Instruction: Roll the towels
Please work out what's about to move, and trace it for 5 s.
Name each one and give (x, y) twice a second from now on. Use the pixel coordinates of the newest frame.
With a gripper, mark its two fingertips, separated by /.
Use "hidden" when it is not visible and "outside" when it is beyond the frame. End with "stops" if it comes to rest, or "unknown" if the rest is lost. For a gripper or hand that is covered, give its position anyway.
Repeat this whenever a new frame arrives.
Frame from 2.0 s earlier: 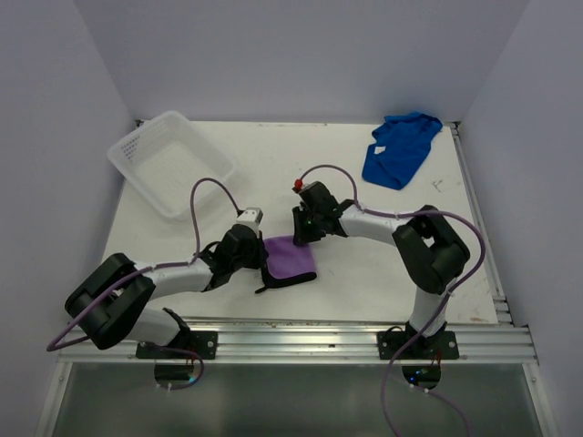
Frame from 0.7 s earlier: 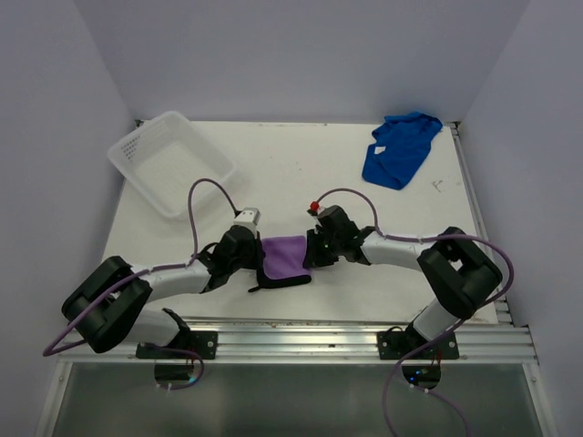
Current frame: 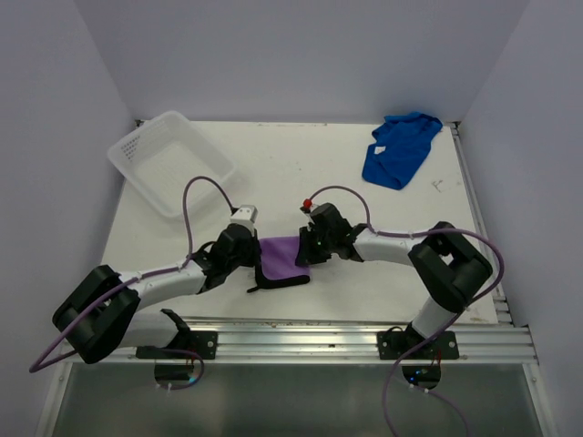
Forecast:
purple towel with black trim: (282, 261) (281, 261) (279, 261) (279, 261) (279, 261) (278, 262) (276, 262) (272, 261) (270, 260) (269, 260) (270, 268)
robot's left gripper: (261, 249)/(261, 249) (259, 243)/(259, 244) (251, 242)/(255, 242) (252, 225)/(263, 226) (268, 224)/(277, 225) (276, 225)/(285, 226) (293, 222)/(307, 226) (288, 241)/(302, 245) (284, 240)/(299, 244) (286, 241)/(288, 241) (286, 245)/(287, 245)
robot's right gripper: (296, 262)/(299, 262) (294, 262)/(296, 261) (292, 258)/(298, 257) (310, 259)/(320, 260) (303, 272)/(312, 276) (298, 279)/(302, 281) (299, 282)/(299, 282) (293, 279)/(293, 279) (290, 278)/(291, 278) (290, 279)/(290, 280) (290, 283)/(291, 283)

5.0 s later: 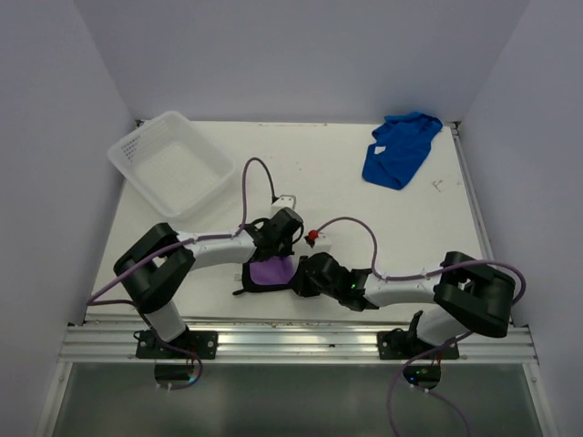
purple towel with black trim: (270, 268) (275, 275) (276, 279) (275, 280) (269, 278) (265, 280) (262, 283) (258, 283) (253, 284) (248, 282) (243, 278)
robot's left gripper: (286, 245)/(287, 245) (290, 245)/(291, 245) (288, 250)/(288, 249) (285, 256)/(285, 256) (275, 252)/(276, 252) (272, 254)/(273, 254) (269, 256)/(270, 256) (267, 256)/(268, 256) (263, 259)/(263, 259) (261, 257)/(262, 257) (260, 253)/(260, 253)
robot's right gripper: (290, 284)/(291, 283) (300, 286)/(301, 286) (296, 292)/(297, 291) (297, 298)/(298, 297) (295, 308)/(299, 301) (300, 283)/(307, 278) (292, 276)/(296, 275) (281, 286)/(287, 285) (276, 293)/(284, 291) (270, 295)/(279, 293) (264, 294)/(273, 293)

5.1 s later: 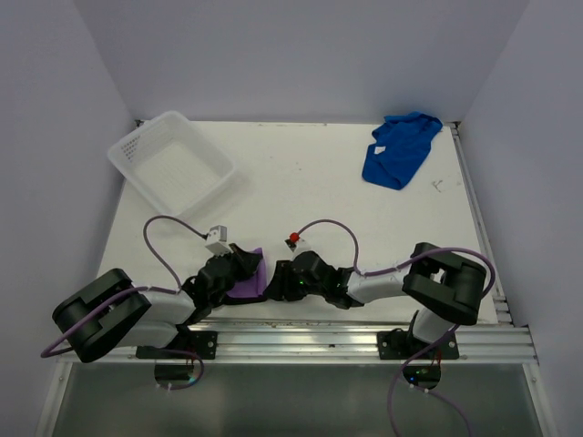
purple towel with black trim: (242, 278) (240, 275) (237, 275) (237, 276) (239, 279) (254, 288) (262, 291) stops
robot's left gripper: (260, 253)/(260, 253) (256, 252)/(256, 251) (252, 252)/(253, 252) (252, 252)/(252, 252) (251, 252)/(251, 252) (257, 263)/(257, 263) (257, 263)/(261, 262) (254, 237)/(266, 233) (266, 253)/(278, 248) (272, 262)/(283, 256) (271, 264)/(283, 260)
robot's right gripper: (264, 294)/(273, 293) (259, 292)/(268, 291) (254, 289)/(261, 289) (248, 287)/(252, 288) (258, 289)/(258, 289) (281, 290)/(281, 290) (288, 292)/(288, 292) stops

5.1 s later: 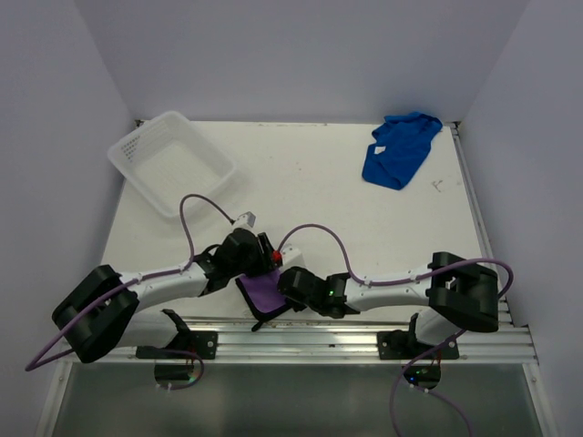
purple towel with black trim: (265, 291) (264, 291) (264, 289) (265, 287) (269, 283) (273, 283) (275, 289) (274, 295) (271, 301) (270, 305) (270, 306)
robot's left gripper: (271, 265)/(283, 261) (269, 266)/(280, 264) (273, 265)/(282, 264) (276, 265)/(283, 264) (282, 262)/(285, 262) (287, 261)/(287, 261) (287, 264)/(287, 264) (273, 268)/(273, 268) (262, 261)/(273, 259) (262, 252)/(277, 251) (271, 262)/(280, 262)
robot's right gripper: (290, 294)/(290, 294) (288, 296)/(288, 296) (288, 296)/(288, 296) (286, 297)/(286, 297) (286, 295)/(286, 295) (290, 293)/(290, 293) (294, 298)/(294, 298) (286, 307)/(286, 307) (287, 314)/(287, 314) stops

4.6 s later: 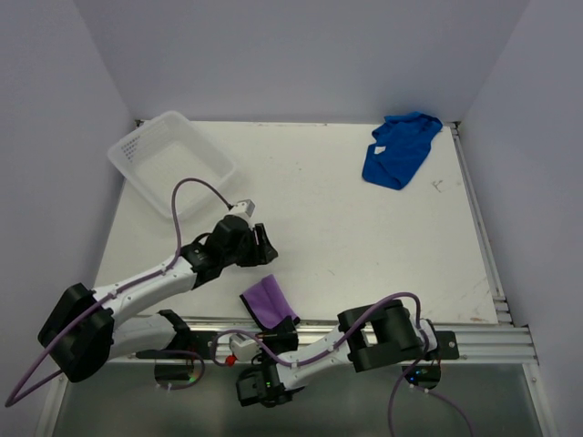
purple towel with black trim: (270, 305) (270, 306) (270, 307) (271, 308) (270, 308) (269, 308) (268, 308) (268, 307) (268, 302) (268, 296) (268, 291)
robot's left gripper: (262, 254)/(277, 253) (274, 264)/(280, 264) (277, 279)/(279, 279) (282, 279)/(282, 279) (281, 278)/(281, 278) (279, 278)/(279, 278) (279, 278)/(279, 278) (279, 276)/(279, 276) (280, 253)/(280, 253) (287, 240)/(287, 240) (286, 245)/(286, 245)
robot's right gripper: (287, 317)/(287, 317) (287, 317)/(287, 317) (287, 315)/(287, 315) (290, 319)/(292, 312) (301, 324)/(311, 311) (292, 308)/(303, 303) (287, 317)/(297, 313) (291, 314)/(292, 314) (294, 306)/(295, 305) (297, 297)/(297, 297) (288, 300)/(288, 300)

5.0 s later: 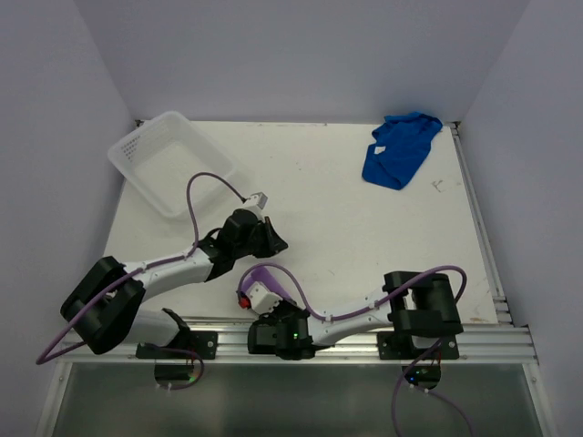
purple towel with black trim: (268, 291) (267, 299) (265, 307) (265, 310) (265, 310) (265, 310) (265, 309) (265, 309) (264, 308) (265, 299) (267, 290)
robot's left gripper: (286, 244)/(286, 244) (281, 262)/(281, 262) (278, 278)/(278, 278) (272, 287)/(272, 287) (271, 287)/(271, 287) (271, 286)/(271, 286) (271, 287)/(271, 287) (271, 287)/(271, 287) (270, 285)/(270, 285) (271, 255)/(274, 255) (275, 249)/(278, 248)
robot's right gripper: (288, 300)/(288, 300) (285, 305)/(285, 304) (284, 311)/(284, 310) (284, 312)/(284, 310) (284, 319)/(290, 306) (288, 317)/(298, 304) (280, 304)/(291, 295) (279, 317)/(291, 309) (283, 315)/(285, 313) (288, 316)/(290, 314) (288, 301)/(290, 299)

